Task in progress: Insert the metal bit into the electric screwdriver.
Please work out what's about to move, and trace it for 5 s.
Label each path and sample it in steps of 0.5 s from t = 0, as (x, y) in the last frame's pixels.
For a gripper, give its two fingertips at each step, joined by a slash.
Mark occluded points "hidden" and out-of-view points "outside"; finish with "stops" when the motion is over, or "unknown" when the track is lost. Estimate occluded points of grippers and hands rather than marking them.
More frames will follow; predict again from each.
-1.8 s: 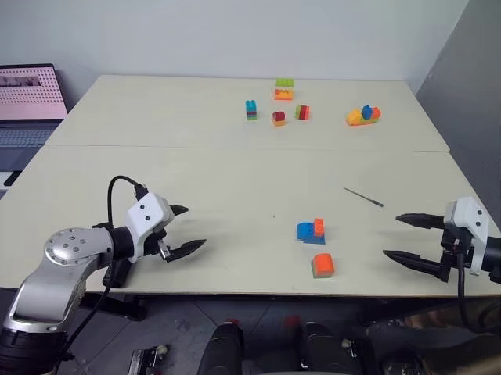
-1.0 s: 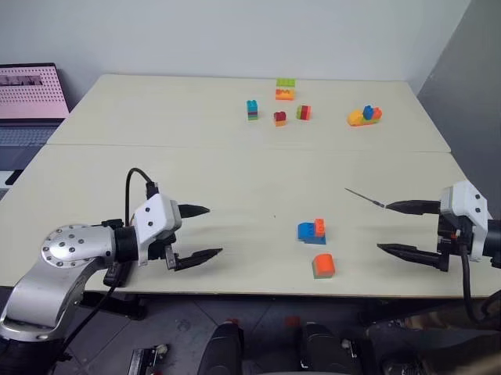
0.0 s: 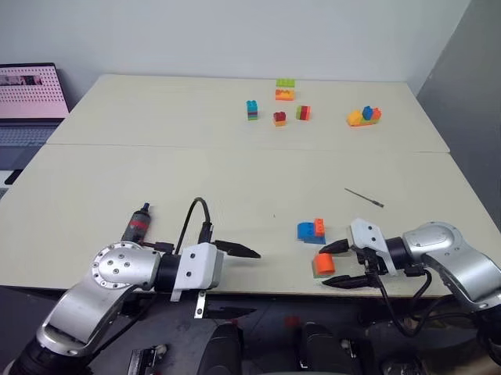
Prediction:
orange and green toy block: (323, 266) (362, 239) (407, 209) (421, 198) (419, 199) (420, 198) (420, 198) (420, 198) (415, 195) (414, 195) (408, 193)
blue and orange toy block: (312, 232) (313, 233) (310, 232) (307, 231) (307, 231) (307, 231) (308, 231) (367, 217) (429, 213) (442, 216) (434, 215)
black electric screwdriver: (128, 248) (130, 247) (126, 248) (123, 249) (122, 249) (120, 249) (120, 249) (123, 249) (120, 252) (119, 252) (113, 256)
thin metal bit: (365, 198) (366, 198) (362, 197) (359, 196) (359, 196) (359, 196) (359, 196) (361, 196) (357, 194) (355, 193) (351, 192)
left gripper: (261, 257)/(257, 310) (272, 234)/(275, 283) (284, 219)/(291, 265) (287, 215)/(293, 260) (273, 220)/(278, 265) (254, 230)/(257, 273) (259, 230)/(261, 275) (284, 215)/(287, 261) (307, 214)/(309, 261) (303, 206)/(310, 249) (234, 178)/(255, 207)
right gripper: (319, 252)/(322, 282) (365, 230)/(360, 248) (409, 205)/(402, 214) (429, 193)/(422, 197) (388, 198)/(383, 211) (315, 208)/(315, 239) (311, 218)/(308, 238) (373, 210)/(364, 222) (429, 208)/(423, 215) (442, 210)/(426, 213) (423, 156)/(395, 185)

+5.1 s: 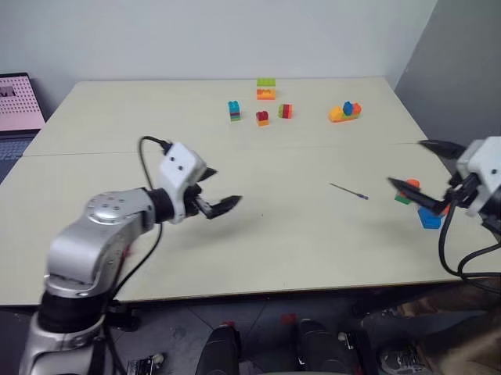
blue and orange toy block: (432, 215) (438, 218) (440, 219) (440, 219) (440, 219) (440, 219) (444, 222) (444, 222) (443, 221) (435, 216) (429, 212)
black electric screwdriver: (112, 257) (116, 253) (117, 252) (117, 252) (117, 252) (117, 252) (189, 221) (237, 203) (274, 189) (271, 190) (265, 191)
thin metal bit: (350, 191) (354, 193) (358, 195) hidden hidden hidden (361, 195) (360, 195) (358, 194) (352, 192) (348, 191)
left gripper: (217, 171)/(242, 197) (160, 197)/(170, 208) (140, 208)/(144, 214) (141, 209)/(148, 216) (141, 211)/(150, 220) (133, 214)/(146, 223) (204, 188)/(215, 197) (248, 172)/(261, 182) (281, 162)/(296, 172) (274, 164)/(289, 176) (267, 166)/(282, 177)
right gripper: (418, 142)/(387, 178) (342, 173)/(337, 214) (305, 189)/(313, 234) (298, 192)/(308, 239) (293, 195)/(304, 243) (293, 196)/(305, 243) (315, 184)/(319, 231) (325, 175)/(323, 221) (332, 168)/(323, 212) (352, 165)/(339, 197) (353, 177)/(340, 199)

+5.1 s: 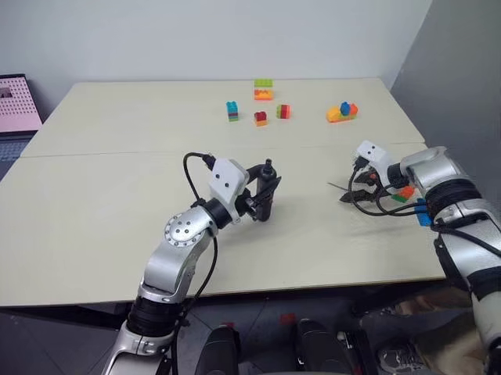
black electric screwdriver: (265, 191) (262, 191) (261, 190) (262, 190) (262, 190) (262, 190) (262, 190) (238, 182) (270, 184) stops
thin metal bit: (347, 191) (340, 194) (337, 200) (337, 208) (336, 209) (333, 208) (328, 205) (318, 138) (316, 90) (291, 85) (276, 102)
left gripper: (266, 166)/(282, 177) (263, 166)/(278, 177) (263, 165)/(278, 176) (264, 165)/(279, 176) (265, 165)/(280, 176) (265, 165)/(280, 176) (265, 165)/(279, 176) (233, 155)/(250, 161) (270, 157)/(286, 165) stops
right gripper: (352, 180)/(339, 200) (347, 189)/(340, 200) (342, 198)/(339, 203) (341, 208)/(340, 211) (337, 209)/(336, 212) (333, 207)/(332, 210) (327, 204)/(326, 207) (318, 138)/(316, 141) (315, 92)/(313, 95) (290, 87)/(287, 90) (276, 104)/(273, 107)

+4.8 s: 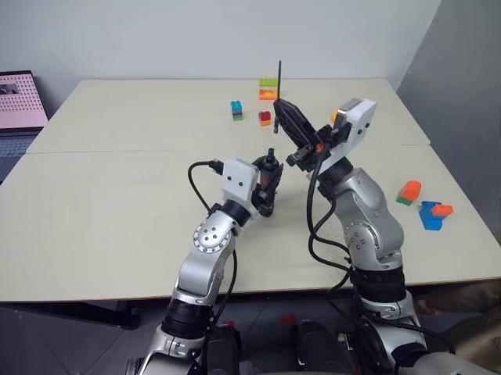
thin metal bit: (278, 98) (274, 109) (270, 120) (273, 125) (276, 128) (279, 129) (283, 129) (283, 130) stops
right gripper: (277, 100)/(274, 103) (273, 110)/(270, 113) (269, 121)/(267, 124) (271, 126)/(269, 129) (274, 130)/(271, 133) (276, 135)/(273, 138) (279, 137)/(275, 140) (279, 138)/(276, 141) (279, 138)/(276, 142) (279, 141)/(276, 145) (278, 145)/(275, 151)

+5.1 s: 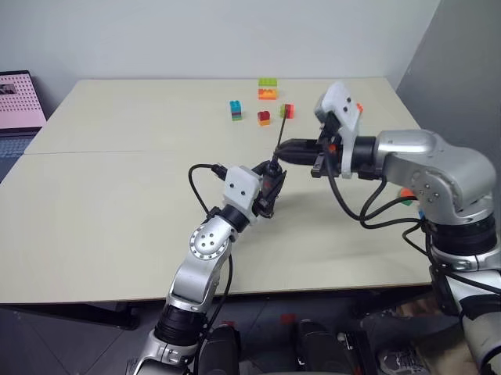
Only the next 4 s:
blue and orange toy block: (434, 216) hidden hidden hidden hidden hidden hidden hidden (444, 220)
black electric screwdriver: (269, 187) (269, 186) (268, 184) (268, 184) (268, 184) (265, 184) (257, 182) (248, 181) (244, 182)
thin metal bit: (281, 134) (281, 130) (278, 128) (277, 127) (275, 130) (275, 136) (285, 156) (295, 177) (300, 198)
left gripper: (271, 161)/(287, 171) (271, 159)/(287, 169) (268, 159)/(285, 167) (268, 159)/(284, 168) (268, 159)/(284, 168) (267, 161)/(282, 170) (267, 167)/(275, 178) (268, 174)/(269, 186) (268, 184)/(265, 197)
right gripper: (278, 146)/(275, 152) (284, 116)/(268, 138) (268, 122)/(261, 133) (264, 124)/(261, 128) (262, 128)/(258, 134) (269, 137)/(261, 154) (301, 148)/(294, 176) (334, 159)/(328, 197) (352, 172)/(347, 216)

